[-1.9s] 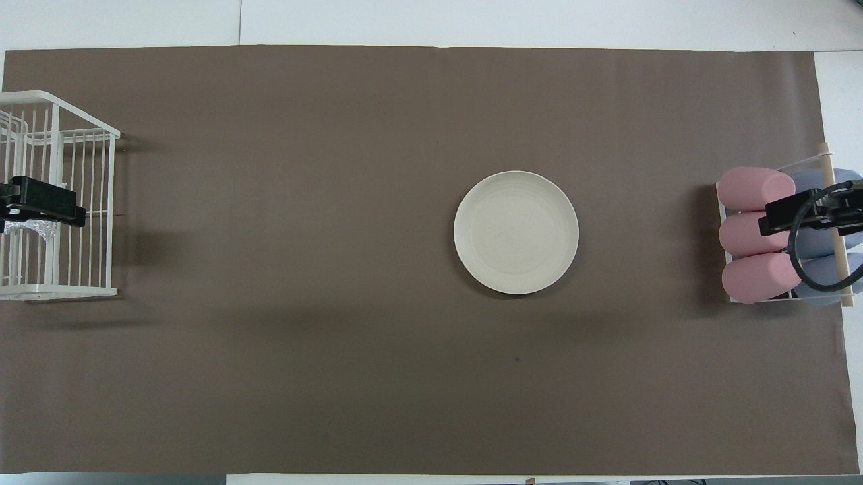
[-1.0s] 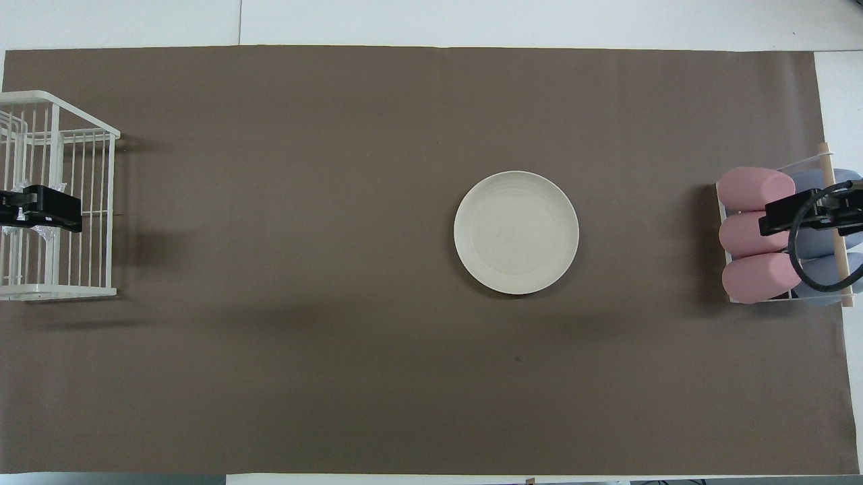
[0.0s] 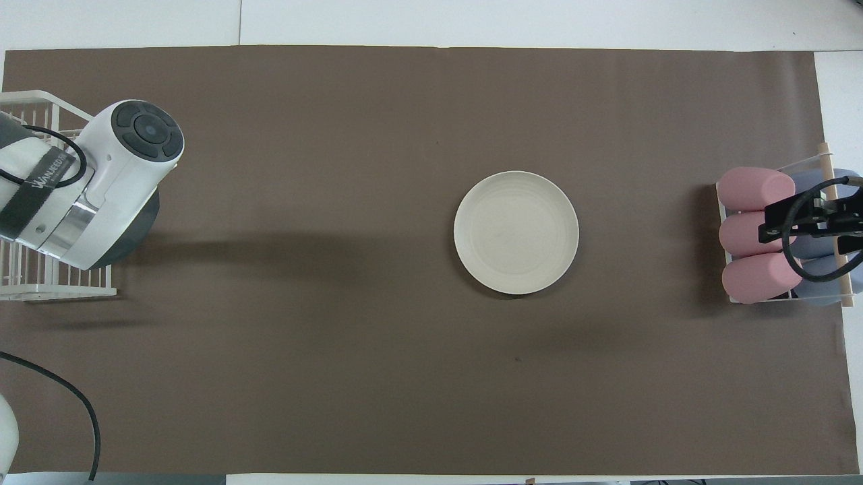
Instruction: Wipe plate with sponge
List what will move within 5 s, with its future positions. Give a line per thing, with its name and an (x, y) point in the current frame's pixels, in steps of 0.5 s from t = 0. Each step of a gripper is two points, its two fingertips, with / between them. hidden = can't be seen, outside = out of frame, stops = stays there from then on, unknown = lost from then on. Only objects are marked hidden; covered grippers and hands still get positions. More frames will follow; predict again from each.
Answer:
silver mesh sponge: hidden hidden hidden hidden (119, 228) (160, 221) (243, 235) (315, 277) (395, 329) (413, 352) (406, 361)
robot's left gripper: (97, 214)/(26, 199) (89, 211)/(21, 195) (60, 211)/(31, 205) (37, 201)/(32, 200) (71, 207)/(66, 207) (149, 205)/(145, 207) (226, 215)/(225, 217) (279, 263)/(279, 265) (364, 316)/(364, 317) (395, 344)/(395, 345) (390, 346)/(390, 347)
robot's right gripper: (840, 242)/(764, 233) (816, 262)/(747, 226) (777, 273)/(725, 215) (748, 280)/(712, 210) (742, 267)/(714, 195) (649, 282)/(630, 206) (619, 298)/(602, 220) (571, 327)/(553, 247) (521, 351)/(509, 271) (460, 380)/(446, 303) (432, 383)/(418, 308)

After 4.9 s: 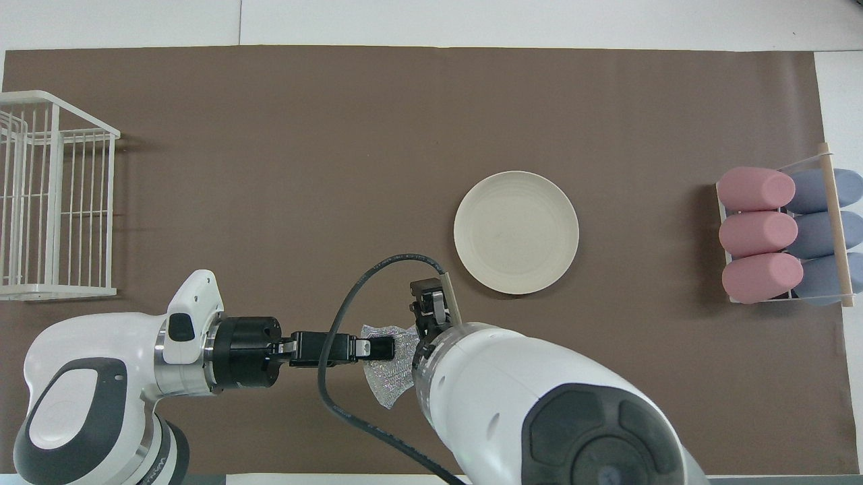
silver mesh sponge: (407, 361) (402, 361) (399, 361) (433, 313) (471, 261) (481, 262) (504, 257) (517, 246) (506, 241) stops
robot's left gripper: (390, 346)/(390, 346) (389, 347)/(389, 348) (389, 348)/(389, 348) (380, 345)/(384, 350) (357, 340)/(354, 349) (327, 341)/(307, 348) (284, 338)/(251, 341) (242, 338)/(196, 333) (228, 336)/(178, 329) stops
robot's right gripper: (435, 385)/(421, 310) (426, 366)/(417, 325) (422, 351)/(419, 340) (453, 321)/(451, 313) (487, 250)/(485, 244) (488, 256)/(486, 251) (509, 251)/(507, 247) (540, 234)/(537, 229) (487, 243)/(485, 239) (516, 228)/(514, 224) (518, 227)/(516, 223)

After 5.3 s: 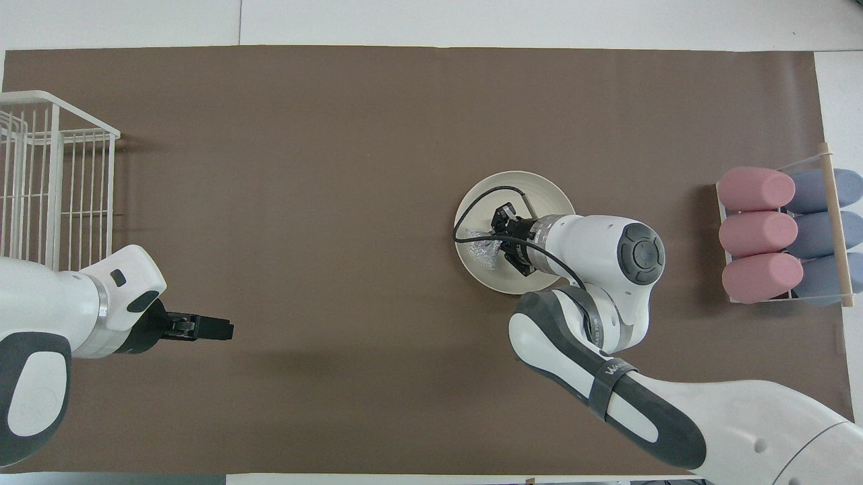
silver mesh sponge: (484, 251) (470, 253) (464, 249) (465, 250) (435, 279) (383, 323) (384, 324) (386, 326) (390, 324) (371, 322) (344, 319)
robot's left gripper: (227, 331)/(176, 329) (227, 330)/(176, 328) (227, 327)/(176, 326) (265, 304)/(231, 317) (291, 260)/(278, 291) (363, 247)/(342, 287) (376, 280)/(352, 314) (376, 301)/(371, 307) (371, 304)/(370, 306) (358, 301)/(356, 303) (316, 298)/(314, 299)
robot's right gripper: (494, 239)/(492, 234) (476, 250)/(474, 245) (476, 243)/(474, 238) (490, 244)/(488, 237) (447, 286)/(445, 278) (415, 320)/(413, 312) (416, 319)/(414, 311) (416, 319)/(415, 311) (422, 325)/(417, 298) (517, 300)/(471, 244) (677, 220)/(610, 198)

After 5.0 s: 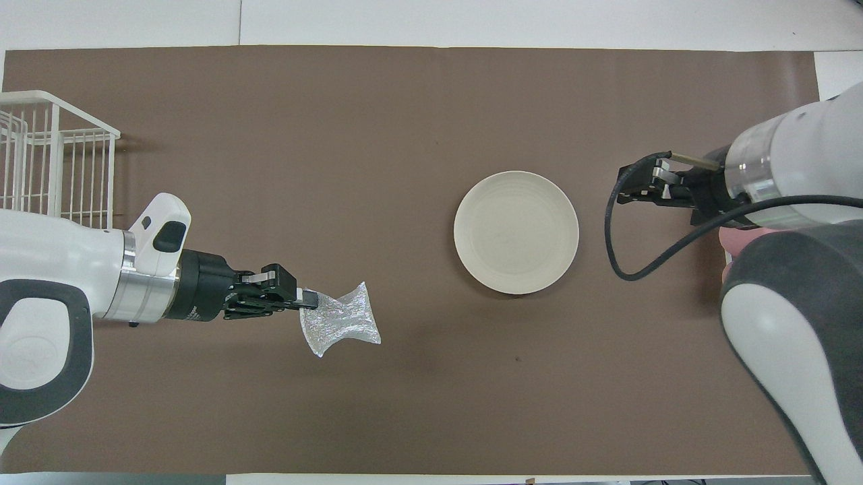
silver mesh sponge: (341, 319) (298, 330) (247, 320) (164, 302) (72, 276) hidden hidden (49, 225) (49, 223) (41, 217) (37, 216)
robot's left gripper: (314, 299)/(312, 300) (284, 310)/(281, 310) (241, 297)/(238, 297) (168, 288)/(165, 288) (81, 254)/(77, 254) (43, 197)/(39, 196) (44, 193)/(40, 192) (56, 193)/(46, 191) (84, 195)/(21, 183) (100, 200)/(34, 191) (98, 197)/(17, 210)
robot's right gripper: (690, 215)/(622, 196) (761, 215)/(691, 215) (806, 206)/(730, 213) (836, 215)/(760, 218) (848, 221)/(773, 221) (844, 212)/(768, 214) (844, 214)/(768, 217) stops

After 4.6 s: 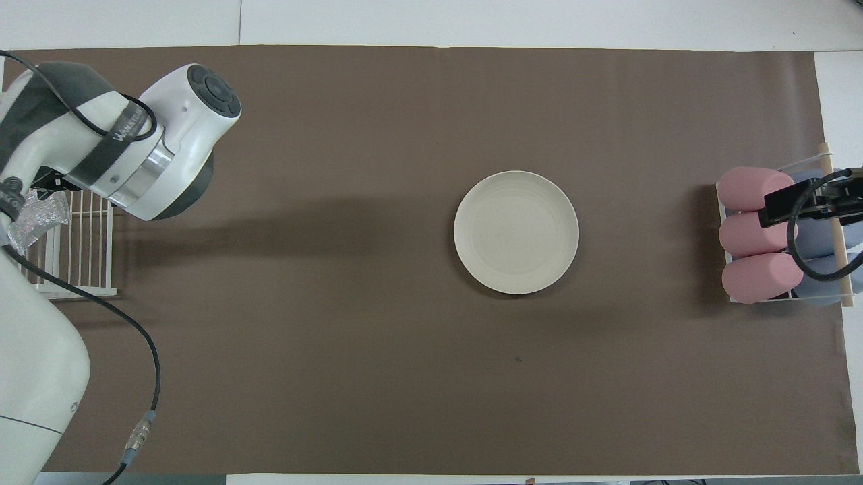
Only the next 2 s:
robot's left gripper: (107, 200)/(40, 195) (97, 198)/(16, 215) (78, 236)/outside (100, 241)/(26, 256) (87, 237)/(9, 252)

